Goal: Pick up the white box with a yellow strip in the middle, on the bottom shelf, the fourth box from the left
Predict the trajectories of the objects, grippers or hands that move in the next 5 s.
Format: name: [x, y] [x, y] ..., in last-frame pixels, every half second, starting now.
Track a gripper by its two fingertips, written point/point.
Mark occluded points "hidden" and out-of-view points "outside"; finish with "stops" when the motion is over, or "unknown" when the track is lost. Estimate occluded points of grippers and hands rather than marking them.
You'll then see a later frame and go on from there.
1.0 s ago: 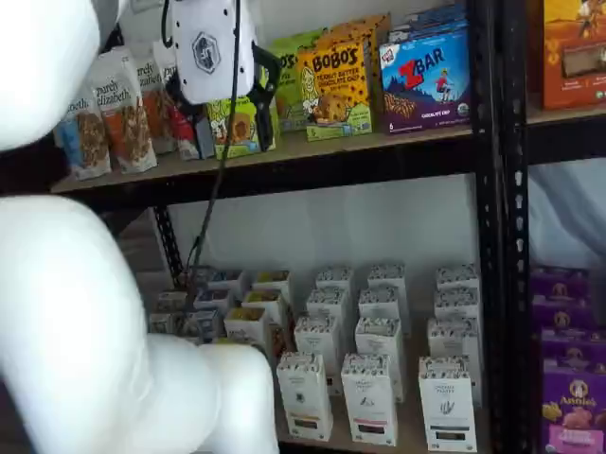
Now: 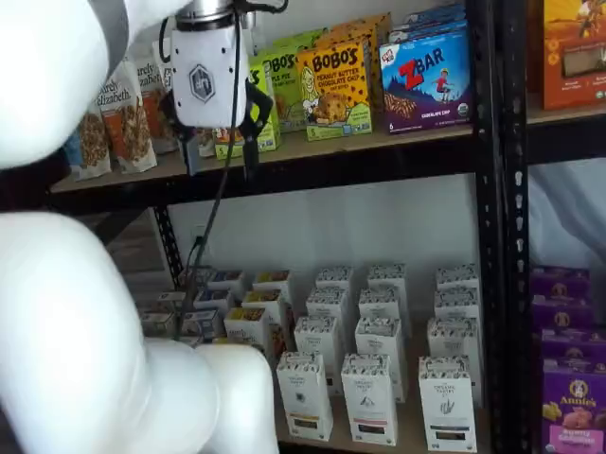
gripper: [194, 163]/[248, 167] [198, 184]/[249, 186] [207, 205]/[255, 205] [214, 222]/[259, 221] [221, 250]/[264, 247] [231, 275]/[273, 277] [238, 287]/[278, 289] [242, 295]/[282, 298] [247, 302]/[285, 305] [256, 309]/[293, 312] [257, 314]/[293, 317]

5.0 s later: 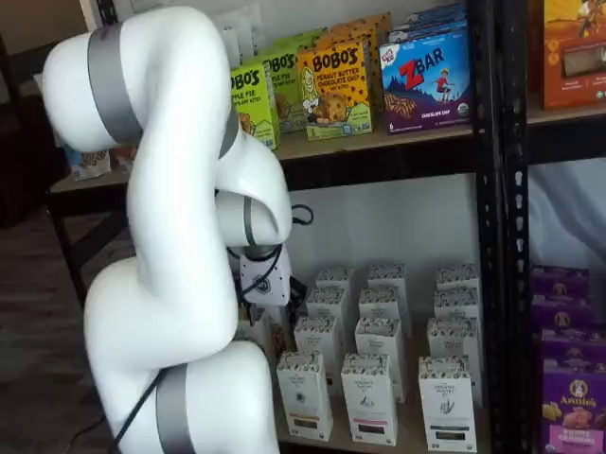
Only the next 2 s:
gripper: [257, 314]/[293, 317] [256, 323]/[292, 326] [268, 333]/[303, 335] [273, 342]/[307, 344] [274, 344]/[307, 346]

